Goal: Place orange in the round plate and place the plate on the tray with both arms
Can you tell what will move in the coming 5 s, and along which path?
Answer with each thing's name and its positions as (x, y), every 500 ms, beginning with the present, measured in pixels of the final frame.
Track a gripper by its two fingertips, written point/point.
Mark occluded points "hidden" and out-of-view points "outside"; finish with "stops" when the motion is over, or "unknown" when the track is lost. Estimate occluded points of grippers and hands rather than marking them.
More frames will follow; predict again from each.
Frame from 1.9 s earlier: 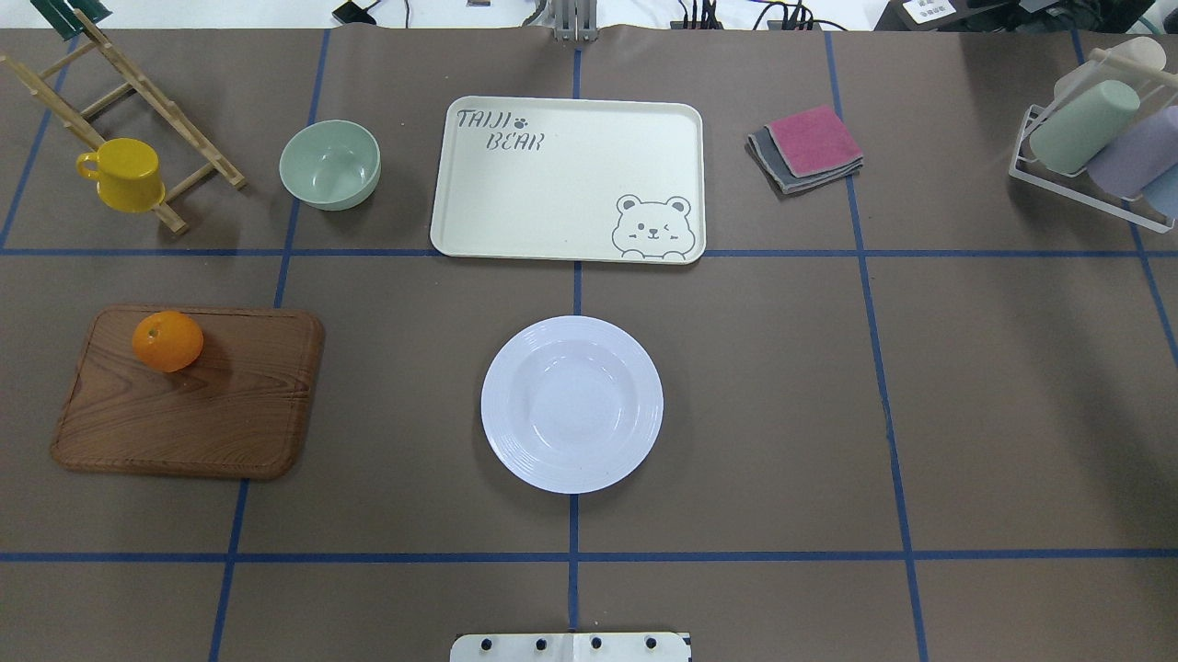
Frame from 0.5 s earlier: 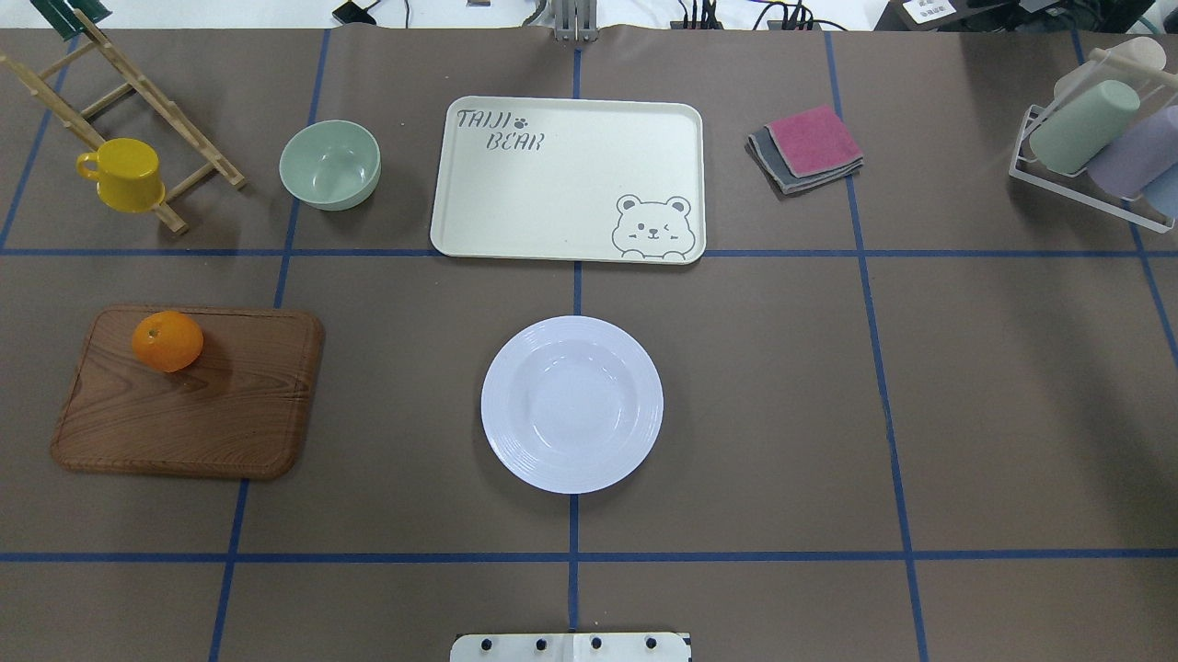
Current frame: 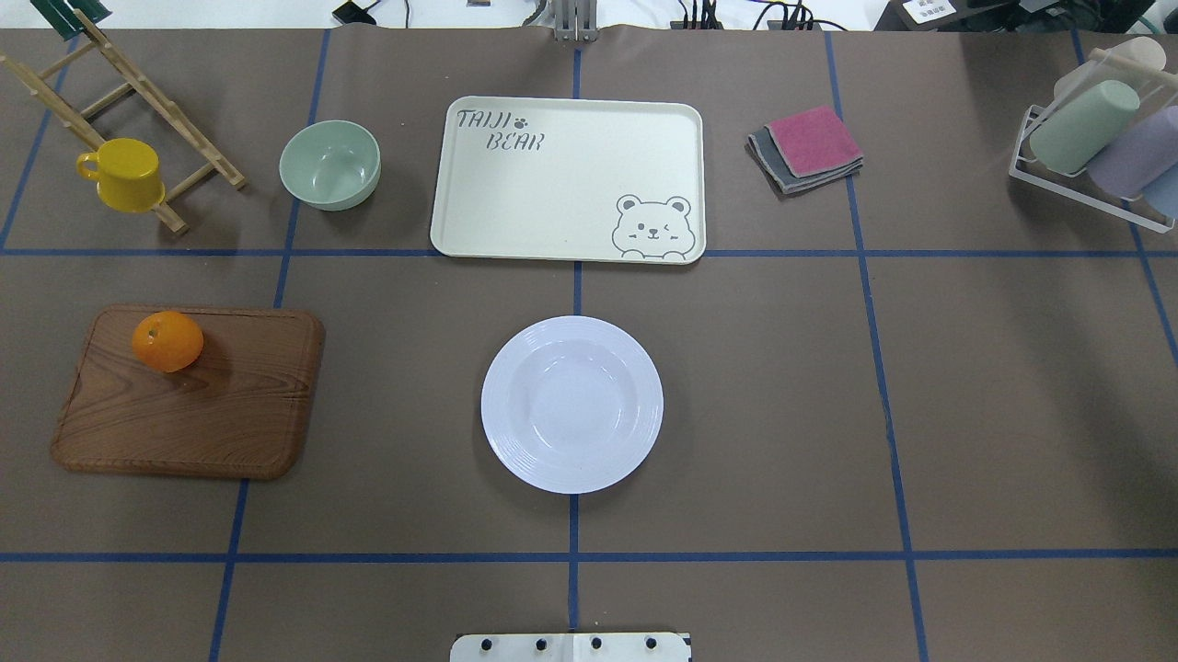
robot's left gripper: outside outside outside outside (58, 276)/(115, 308) (112, 309)/(167, 343) (121, 314)/(173, 349) (127, 315)/(178, 350) (142, 315)/(192, 350) stops

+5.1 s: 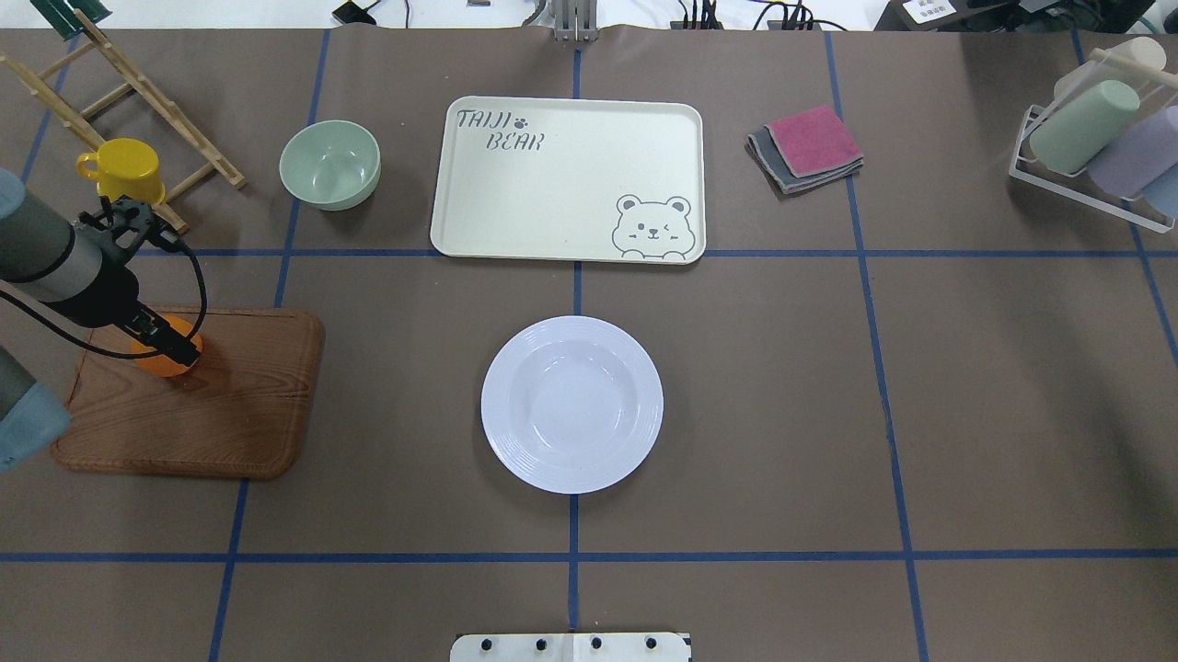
orange: (168, 346) (168, 346) (211, 334) (332, 329) (511, 368) (562, 385) (572, 387) (571, 390) (568, 397) stops
robot's left gripper: (145, 324)/(193, 358) (145, 326)/(191, 358) (190, 318)/(232, 337) (345, 329)/(394, 334) (491, 363)/(548, 367) (539, 378)/(593, 384) (548, 379)/(601, 385) (545, 383)/(598, 390) (534, 380)/(605, 389) (512, 362)/(584, 371) (381, 303)/(452, 319)
robot's right gripper: outside outside outside outside (1173, 266)/outside (1169, 269)/outside (1167, 271)/outside (1165, 272)/outside (1163, 274)/outside (1118, 271)/(1159, 238) (985, 274)/(1036, 264)

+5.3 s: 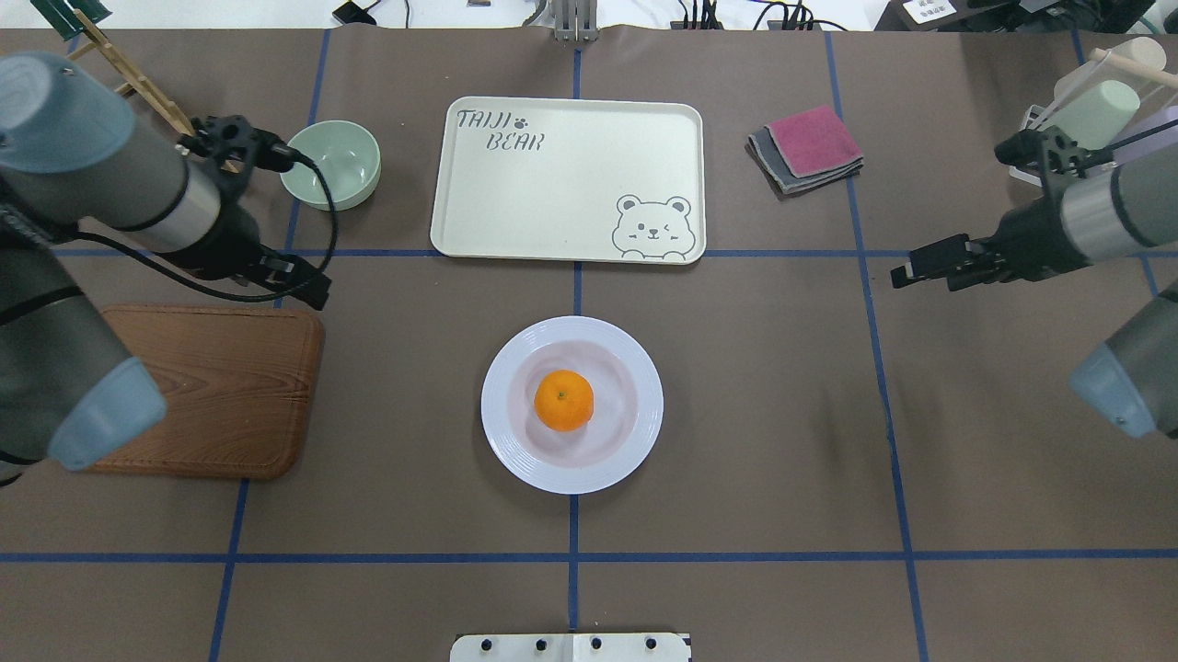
orange: (565, 401) (565, 401) (565, 401) (565, 401) (565, 401) (554, 396) (540, 366) (532, 301) (537, 219) (542, 147) (546, 131)
white round plate: (572, 405) (572, 405) (572, 405) (572, 405) (572, 405) (563, 400) (554, 377) (550, 320) (549, 239) (548, 168) (549, 150)
robot's left gripper: (252, 277)/(320, 299) (146, 247)/(213, 274) (111, 237)/(176, 268) (109, 238)/(173, 269) (108, 240)/(172, 270) (109, 240)/(173, 270) (111, 240)/(176, 269) (114, 239)/(178, 268) (115, 239)/(180, 268) (119, 237)/(184, 265) (127, 233)/(193, 260)
robot's right gripper: (891, 279)/(944, 283) (741, 309)/(788, 333) (680, 355)/(716, 384) (655, 384)/(691, 412) (621, 385)/(652, 416) (625, 391)/(634, 400) (624, 374)/(626, 376) (617, 321)/(618, 323) (604, 244)/(605, 247) (601, 179)/(601, 182) (600, 178)/(600, 181)

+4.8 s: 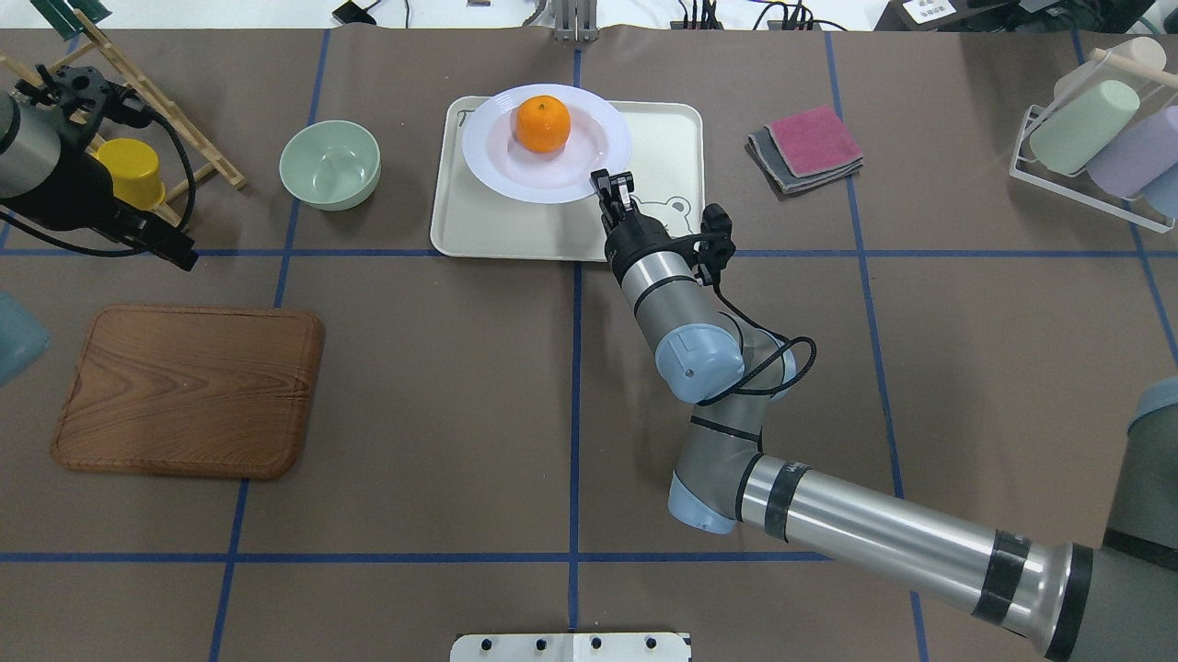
orange: (543, 123) (549, 139) (552, 148) stops
white round plate: (547, 143) (552, 158) (559, 168) stops
robot's left gripper: (125, 235)/(191, 262) (128, 233)/(194, 260) (127, 233)/(193, 260) (127, 234)/(193, 261) (114, 238)/(178, 267) (101, 239)/(164, 273) (49, 233)/(105, 277) outside/(2, 266) outside outside outside
robot's right gripper: (599, 173)/(599, 176) (603, 186)/(603, 188) (611, 187)/(615, 216) (616, 228)/(626, 279) (602, 300)/(640, 328) (752, 248)/(795, 257) (962, 235)/(1003, 220) (1083, 242)/(1128, 206) outside outside outside

